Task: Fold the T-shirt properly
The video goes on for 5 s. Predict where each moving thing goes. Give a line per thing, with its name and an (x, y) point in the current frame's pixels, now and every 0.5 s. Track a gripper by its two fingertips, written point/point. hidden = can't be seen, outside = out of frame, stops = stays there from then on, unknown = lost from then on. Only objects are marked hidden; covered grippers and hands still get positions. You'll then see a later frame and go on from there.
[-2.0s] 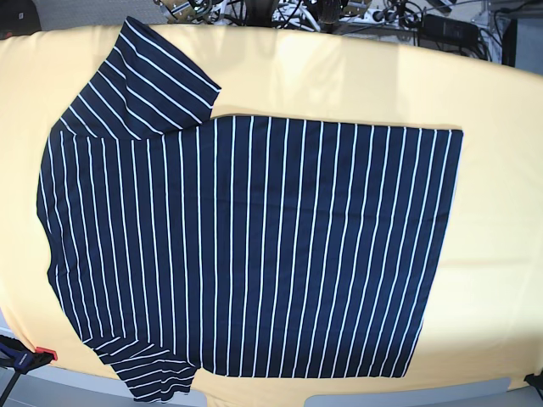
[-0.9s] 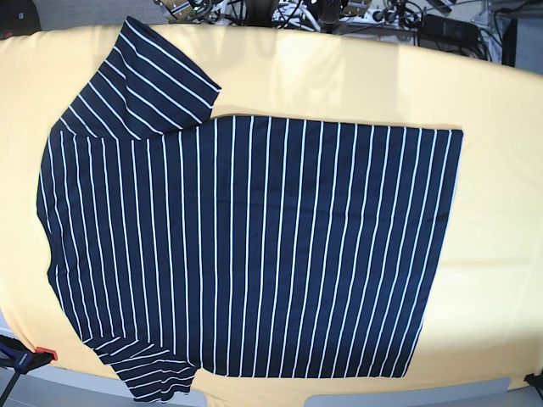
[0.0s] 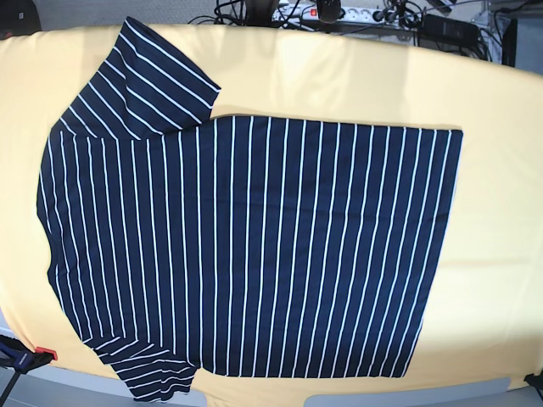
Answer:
robot's left gripper: outside outside outside (432, 45)/(432, 45) (453, 103)/(453, 103) (466, 142)/(456, 110) (445, 155)/(440, 125) (442, 152)/(442, 149) (443, 152)/(443, 149) (442, 152)/(442, 149) (438, 143)/(438, 141)
robot's right gripper: outside outside outside (83, 41)/(82, 42) (101, 96)/(100, 97) (103, 95)/(102, 96) (103, 95)/(102, 96) (149, 63)/(128, 82) (160, 40)/(138, 62) (124, 66)/(122, 68) (119, 52)/(116, 54)

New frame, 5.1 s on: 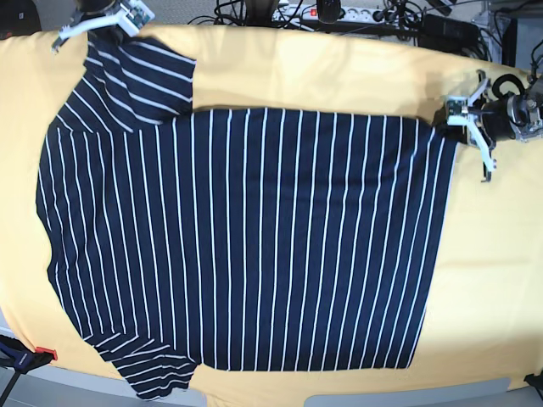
navy striped T-shirt: (232, 226) (235, 192) (236, 179) (236, 179) (235, 185) (233, 195) (232, 208) (232, 220) (232, 227) (232, 232) (233, 235)
robot's left gripper: (439, 132)/(439, 129) (449, 86)/(449, 83) (449, 67)/(450, 64) (438, 62)/(439, 60) (435, 85)/(436, 83) (445, 102)/(445, 100) (445, 130)/(445, 128) (436, 157)/(436, 154) (442, 194)/(441, 191) (452, 224)/(451, 222) (441, 209)/(440, 207)
robot's right gripper: (118, 38)/(116, 40) (108, 7)/(105, 9) outside (88, 21)/(86, 23) (73, 72)/(71, 74) (86, 104)/(84, 106) (86, 138)/(83, 140) (87, 172)/(84, 174) (83, 196)/(81, 198) (78, 213)/(75, 215) (79, 216)/(76, 218)

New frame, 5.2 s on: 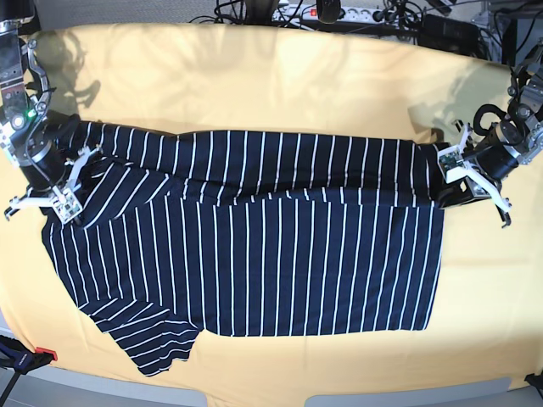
robot's left gripper: (441, 209)/(440, 207) (475, 249)/(453, 220) (448, 190)/(441, 153) (454, 182)/(452, 145) (448, 181)/(445, 143) (448, 151)/(449, 115) (444, 153)/(443, 118) (441, 159)/(439, 125) (435, 169)/(434, 135) (429, 163)/(429, 150) (444, 160)/(444, 159)
robot's right gripper: (84, 224)/(81, 226) (87, 230)/(60, 245) (104, 141)/(86, 168) (70, 119)/(52, 141) (52, 135)/(50, 138) (50, 134)/(44, 140) (50, 134)/(43, 141) (50, 134)/(43, 141) (49, 135)/(43, 141) (49, 135)/(43, 142) (37, 144)/(35, 146)

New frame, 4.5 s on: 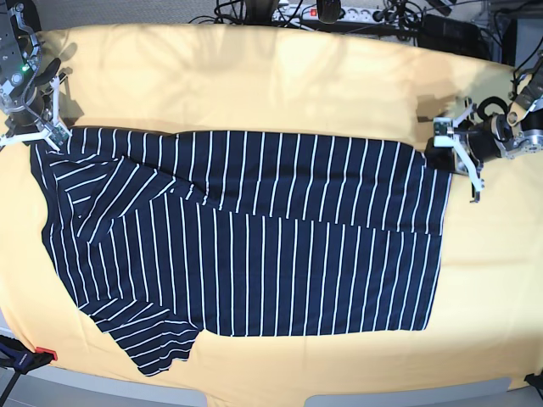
navy striped T-shirt: (233, 237) (235, 236) (239, 222) (244, 208) (247, 192) (247, 170) (245, 164) stops
robot's left gripper: (429, 163)/(429, 150) (444, 160)/(444, 159) (446, 143)/(447, 141) (462, 117)/(463, 116) (466, 94)/(467, 93) (470, 74)/(471, 72) (465, 73)/(469, 67) (457, 87)/(472, 61) (450, 148)/(456, 113) (479, 262)/(458, 240) (474, 275)/(451, 272)
robot's right gripper: (49, 135)/(43, 142) (37, 144)/(35, 146) (44, 129)/(42, 131) (48, 98)/(46, 101) (60, 51)/(58, 54) (52, 31)/(51, 34) (52, 22)/(51, 26) outside/(65, 20) (63, 82)/(52, 106) (31, 130)/(14, 150) (33, 124)/(16, 143)

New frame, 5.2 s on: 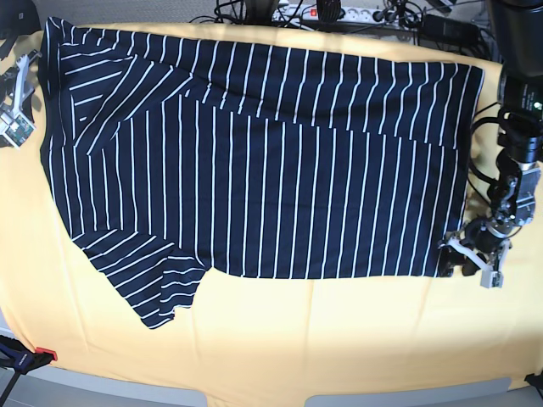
robot's left gripper: (464, 276)/(442, 275) (432, 271)/(414, 268) (430, 270)/(429, 270) (430, 270)/(429, 270) (429, 270)/(427, 270) (428, 270)/(426, 270) (432, 282)/(431, 281) (428, 296)/(426, 296) (429, 298)/(428, 297) (422, 260)/(420, 258) (448, 281)/(447, 281)
robot's right gripper: (33, 124)/(16, 143) (36, 127)/(18, 146) (26, 197)/outside (67, 239)/(48, 239) (91, 252)/(74, 247) (88, 251)/(86, 251) (82, 273)/(80, 273) (79, 277)/(77, 277) (77, 266)/(75, 266) (69, 247)/(67, 247) (69, 249)/(67, 249)

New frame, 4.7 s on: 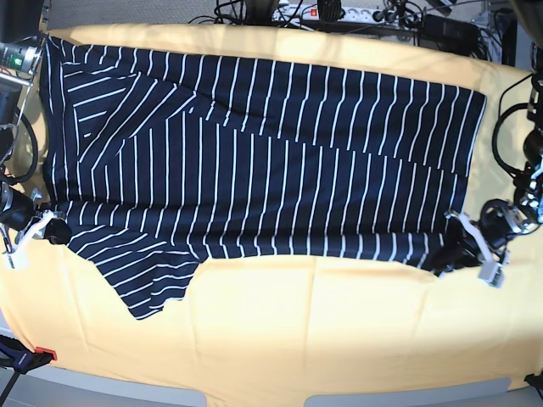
navy striped T-shirt: (245, 162) (248, 164) (248, 166) (247, 163) (244, 153) (241, 146) (238, 141) stops
robot's left gripper: (437, 270)/(436, 269) (450, 281)/(449, 279) (454, 281)/(453, 280) (454, 271)/(453, 270) (451, 242)/(450, 241) (457, 213)/(456, 213) (456, 189)/(455, 188) (449, 173)/(447, 171) (454, 185)/(441, 178) stops
robot's right gripper: (69, 247)/(67, 247) (71, 247)/(69, 247) (75, 261)/(73, 262) (78, 255)/(76, 255) (71, 241)/(69, 241) (71, 226)/(69, 226) (72, 222)/(70, 223) (74, 225)/(66, 226) (94, 267)/(76, 268) (128, 256)/(110, 254) (149, 252)/(138, 251)

